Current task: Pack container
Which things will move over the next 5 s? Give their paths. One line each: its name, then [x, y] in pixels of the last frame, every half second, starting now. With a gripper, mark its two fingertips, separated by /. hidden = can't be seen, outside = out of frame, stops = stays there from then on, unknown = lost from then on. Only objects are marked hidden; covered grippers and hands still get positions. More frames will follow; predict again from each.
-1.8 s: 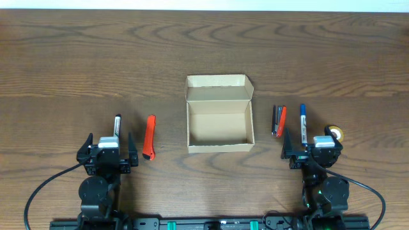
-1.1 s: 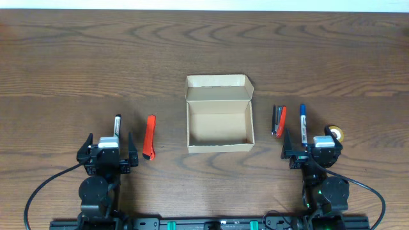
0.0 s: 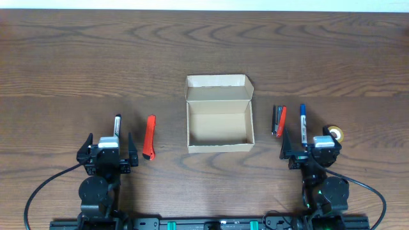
red and black stapler: [279, 121] [279, 121] [279, 121] [279, 121] [279, 121] [279, 121] [278, 120] [278, 119] [277, 107] [260, 104] [238, 123]
robot's right gripper: [287, 130]/[322, 128] [282, 129]/[312, 130] [272, 108]/[303, 111] [272, 113]/[303, 117] [267, 112]/[296, 115] [263, 117]/[291, 120] [272, 117]/[283, 118] [277, 114]/[278, 114] [275, 101]/[276, 101] [253, 96]/[253, 95] [224, 121]/[224, 120]

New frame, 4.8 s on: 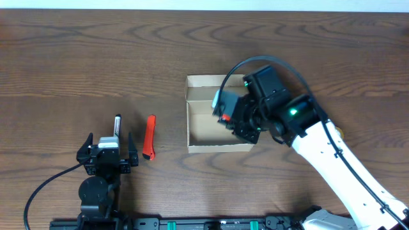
red and black stapler: [238, 123] hidden [220, 129] stops
blue-capped marker: hidden hidden [304, 125] [304, 125] [304, 125] [304, 125] [304, 125] [303, 125] [302, 124] [292, 123] [258, 123]
robot's right gripper: [228, 123]/[229, 122] [218, 123]/[218, 122] [215, 133]/[215, 132] [211, 136]/[215, 114] [286, 89]/[316, 87] [316, 103]/[344, 113] [297, 113]/[321, 118] [291, 123]/[313, 127] [299, 127]/[301, 128] [295, 124]/[295, 124] [246, 89]/[246, 89]

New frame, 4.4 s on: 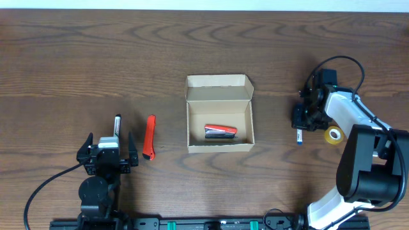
blue-capped marker: [299, 123] [265, 123] [231, 123] [221, 125] [222, 125] hidden [222, 115] stops
robot's right gripper: [299, 126]/[299, 126] [262, 85]/[262, 85] [220, 123]/[220, 123] [224, 125]/[224, 125] [225, 125]/[225, 124] [224, 130]/[224, 120] [258, 83]/[282, 70] [325, 99]/[349, 108] [309, 121]/[332, 130] [318, 119]/[340, 130] [315, 127]/[336, 137]

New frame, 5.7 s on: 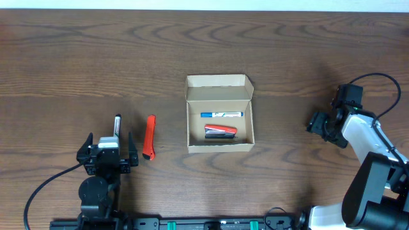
yellow tape roll: hidden [334, 134] [334, 134] [331, 133] [312, 127] [269, 119] [231, 113] [228, 122] stops
robot's right gripper: [313, 127]/[334, 138] [312, 125]/[334, 135] [314, 119]/[337, 130] [310, 124]/[331, 133] [320, 127]/[320, 127] [269, 83]/[269, 83] [229, 116]/[229, 116] [229, 130]/[229, 130] [229, 143]/[229, 120] [225, 143]/[225, 115] [245, 118]/[261, 86]

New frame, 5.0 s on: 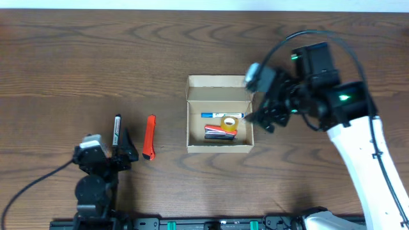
red utility knife: [149, 137] [149, 137] [149, 137] [149, 137] [149, 137] [149, 137] [150, 138] [152, 138] [155, 127] [177, 90] [221, 120]
robot's left gripper: [91, 135]/[124, 128] [97, 107]/[132, 103] [126, 132]/[155, 130] [126, 126]/[156, 125] [135, 126]/[164, 129] [134, 126]/[164, 129] [139, 135]/[166, 138] [143, 141]/[157, 143] [153, 140]/[155, 140] [175, 90]/[178, 91] [222, 123]/[222, 126]
robot's right gripper: [248, 115]/[265, 84] [290, 85]/[320, 67] [300, 91]/[328, 84] [295, 102]/[321, 101] [321, 102]/[352, 109] [330, 100]/[362, 108] stops

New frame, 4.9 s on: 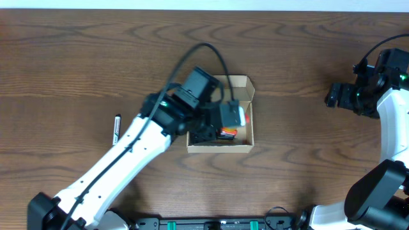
red utility knife: [221, 120] hidden [214, 132] stops
robot's left gripper: [220, 123]/[220, 126] [217, 122]/[217, 124] [209, 122]/[210, 132] [209, 112]/[213, 127] [144, 82]/[172, 100] [95, 94]/[130, 100] [92, 133]/[124, 131] [100, 135]/[129, 132] [105, 138]/[133, 136] [109, 137]/[128, 136] [124, 135]/[125, 135]

